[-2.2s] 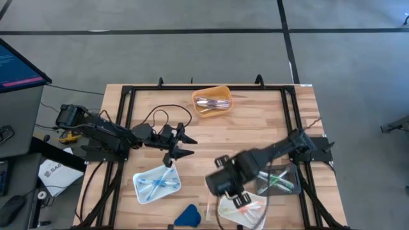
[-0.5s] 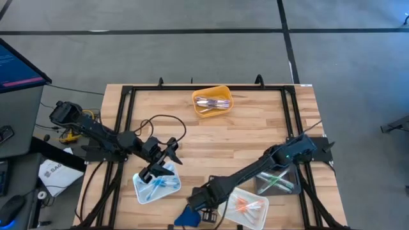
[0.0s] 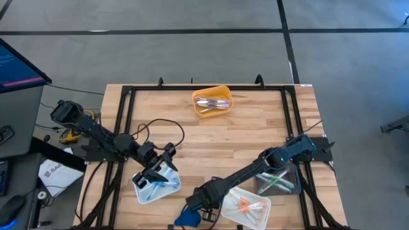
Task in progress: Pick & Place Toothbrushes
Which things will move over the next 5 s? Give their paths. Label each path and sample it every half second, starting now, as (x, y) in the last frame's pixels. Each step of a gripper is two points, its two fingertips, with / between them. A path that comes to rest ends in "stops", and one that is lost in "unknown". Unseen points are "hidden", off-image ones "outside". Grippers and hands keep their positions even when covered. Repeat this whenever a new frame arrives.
orange and white toothbrush: hidden hidden hidden hidden (204, 208) (204, 207) (203, 206) (204, 205) (206, 202) (213, 193) hidden
robot's left gripper: (177, 171)/(169, 181) (176, 172)/(167, 182) (171, 179)/(162, 190) (166, 194)/(157, 205) (173, 208)/(164, 219) (176, 201)/(168, 212) (185, 178)/(179, 190) (187, 164)/(182, 176) (181, 165)/(175, 178) stops
robot's right gripper: (214, 201)/(214, 201) (213, 200)/(213, 200) (210, 193)/(210, 193) (207, 188)/(207, 188) (199, 196)/(200, 193) (197, 192)/(200, 186) (200, 186)/(203, 178) (198, 192)/(201, 184) (198, 188)/(200, 183) (200, 178)/(200, 177) (203, 158)/(203, 158)

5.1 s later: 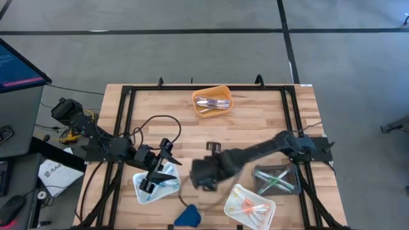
robot's right gripper: (205, 162)/(205, 162) (229, 206)/(229, 205) (238, 211)/(238, 210) (238, 211)/(238, 210) (241, 210)/(241, 209) (242, 209)/(242, 206) (241, 209)/(240, 203) (238, 209)/(237, 203) (239, 210)/(239, 208) (239, 209)/(239, 208) (243, 211)/(243, 211)

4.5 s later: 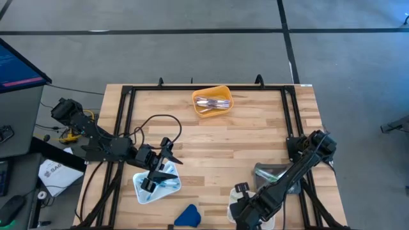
white tray of orange toothbrushes: (251, 210) (254, 210) (254, 210) (254, 211) (254, 211) (256, 211) (263, 211) (270, 212) (274, 212) (278, 212) (279, 212)
robot's right gripper: (239, 209)/(239, 208) (243, 211)/(243, 211) (240, 211)/(239, 208) (237, 215)/(235, 207) (219, 207)/(218, 199) (227, 204)/(227, 203) (236, 210)/(236, 210) (246, 212)/(246, 212) (250, 209)/(250, 209) (237, 208)/(237, 208) (233, 152)/(233, 152)

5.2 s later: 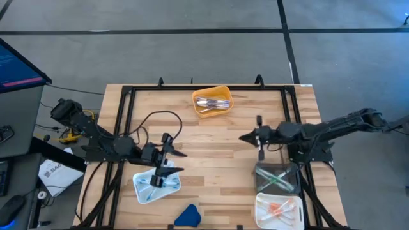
robot's left gripper: (187, 156)/(184, 168) (200, 139)/(200, 150) (204, 135)/(205, 144) (196, 136)/(194, 146) (182, 132)/(181, 142) (167, 129)/(166, 138) stops
robot's right gripper: (238, 139)/(238, 139) (248, 134)/(248, 134) (255, 130)/(255, 130) (257, 127)/(257, 127) stops

